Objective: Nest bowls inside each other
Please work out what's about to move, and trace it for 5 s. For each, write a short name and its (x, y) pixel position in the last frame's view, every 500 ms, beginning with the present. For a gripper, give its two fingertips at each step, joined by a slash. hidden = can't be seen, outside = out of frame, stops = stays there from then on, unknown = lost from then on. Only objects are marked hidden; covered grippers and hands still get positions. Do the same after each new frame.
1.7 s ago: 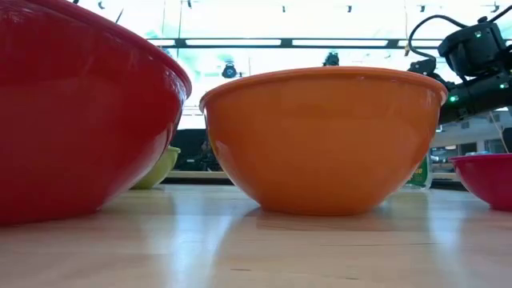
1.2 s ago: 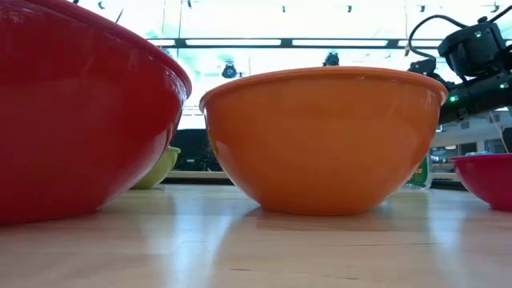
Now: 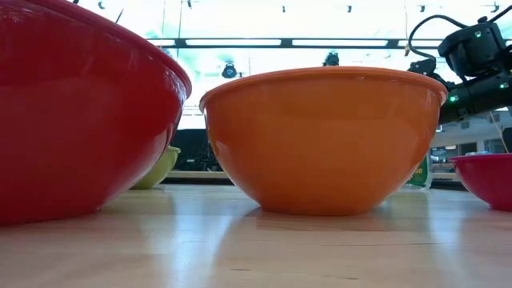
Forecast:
orange bowl: (322, 136) (322, 136) (322, 136) (322, 136) (322, 136) (322, 136) (322, 136) (329, 136) (340, 138) (337, 115) (269, 23)
robot's left gripper: (138, 86)/(138, 85) (139, 79)/(140, 77) (126, 16)/(123, 0) (120, 7)/outside (121, 14)/outside (147, 27)/(148, 9) (160, 38)/(167, 19) (162, 35)/(169, 15) (162, 35)/(169, 15) (154, 28)/(159, 6) (145, 14)/outside
robot's right gripper: (365, 130)/(367, 133) (365, 130)/(367, 133) (361, 112)/(363, 117) (366, 61)/(365, 71) (360, 33)/(358, 45) (333, 49)/(337, 59) (369, 99)/(374, 109) (367, 134)/(373, 140) (371, 167)/(373, 167) (361, 128)/(361, 128) (306, 60)/(307, 60)

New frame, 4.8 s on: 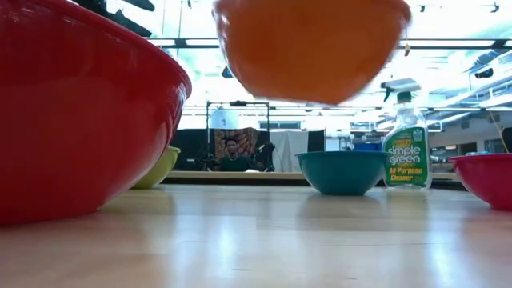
orange bowl: (310, 38) (206, 0) (100, 27) (52, 68) hidden hidden hidden hidden hidden hidden hidden
lime green bowl: (138, 166) (138, 166) (138, 166) (138, 166) (138, 166) (138, 166) (138, 166) (138, 166) (138, 166) (138, 166) (142, 151)
large red bowl: (64, 112) (64, 112) (64, 112) (65, 112) (70, 111) (75, 110) stops
robot's left gripper: (147, 24)/outside (138, 8)/outside outside outside outside (110, 9)/outside (102, 92)/(115, 81) (101, 121)/(117, 118) (85, 144)/(102, 145) (86, 153)/(96, 153) (93, 153)/(93, 153)
robot's right gripper: (335, 80)/(336, 80) (245, 43)/(246, 43) (149, 25)/(150, 26) (122, 105)/(123, 106) (110, 82)/(131, 102) (189, 46)/(208, 63) (271, 82)/(283, 92) (313, 101)/(321, 112) (302, 88)/(308, 100) (294, 82)/(300, 94) (293, 81)/(299, 93)

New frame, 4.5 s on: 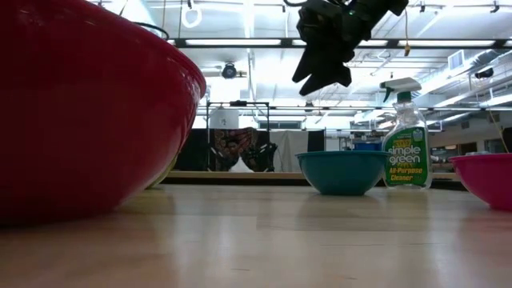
lime green bowl: (138, 166) (142, 151) (147, 136) (137, 87) (126, 38) (92, 76) hidden hidden hidden hidden hidden
robot's left gripper: (86, 153)/(96, 153) (93, 153)/(93, 153) (112, 121)/(112, 121) (139, 82)/(139, 82) (116, 34)/(116, 34) (59, 57)/(59, 56) (61, 84)/(60, 81) (70, 59)/(66, 42) (72, 74)/(46, 63) (51, 104)/(24, 95) (76, 67)/(54, 53)
robot's right gripper: (294, 82)/(300, 94) (293, 81)/(299, 93) (295, 71)/(301, 85) (308, 52)/(314, 66) (326, 57)/(332, 69) (327, 56)/(331, 69) (327, 51)/(330, 65) (330, 84)/(335, 92) (337, 116)/(344, 122) (329, 108)/(336, 116) (337, 116)/(344, 121)

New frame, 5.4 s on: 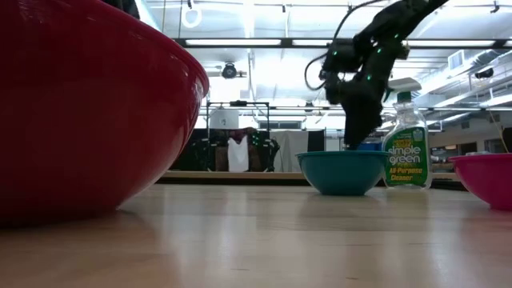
teal bowl: (343, 171) (343, 171) (348, 143) (265, 35) (137, 7) hidden hidden hidden hidden hidden hidden
pink bowl: (498, 180) (498, 180) (498, 180) (498, 180) (498, 180) (498, 180) (498, 180) (498, 180) (498, 180) (498, 180) (472, 166)
robot's left gripper: (126, 43)/(120, 29) (127, 16)/outside (134, 23)/(135, 8) (141, 10)/outside outside outside outside outside (93, 8)/outside (101, 10)/outside (100, 12)/outside
robot's right gripper: (345, 144)/(350, 150) (352, 173)/(356, 175) (356, 158)/(356, 159) (282, 64)/(282, 65) (160, 31)/(161, 33) (136, 105)/(137, 106) (132, 98)/(150, 113) (207, 53)/(225, 73) (348, 39)/(346, 53) (462, 121)/(445, 127) (503, 179)/(482, 180)

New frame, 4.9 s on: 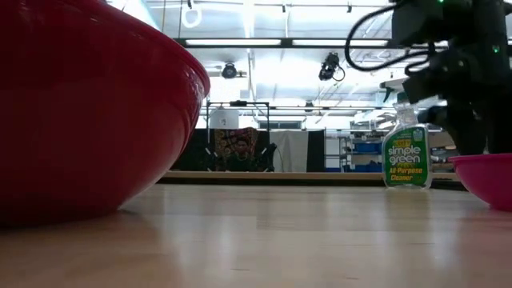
pink bowl: (498, 180) (369, 111) (241, 42) (164, 0) hidden hidden hidden hidden hidden hidden hidden
robot's left gripper: (100, 11)/outside outside outside outside outside outside outside (122, 1)/outside (116, 30)/(117, 15) (119, 62)/(121, 47) (123, 92)/(125, 77)
robot's right gripper: (499, 172)/(474, 173) (486, 167)/(484, 167) (296, 38)/(296, 40) outside/(140, 2) (106, 81)/(108, 83) (115, 85)/(130, 101) (197, 20)/(205, 38) (274, 44)/(280, 58) (335, 77)/(338, 92) (366, 98)/(368, 111) (374, 117)/(377, 130)

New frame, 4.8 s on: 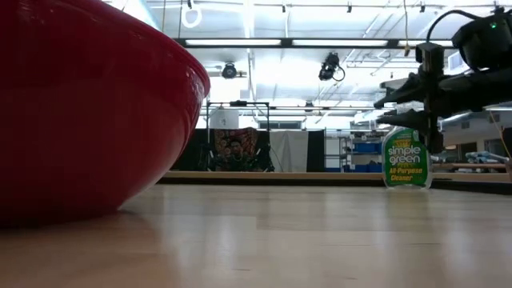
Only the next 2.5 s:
robot's left gripper: (124, 75)/(126, 60) (120, 102)/(121, 92) stops

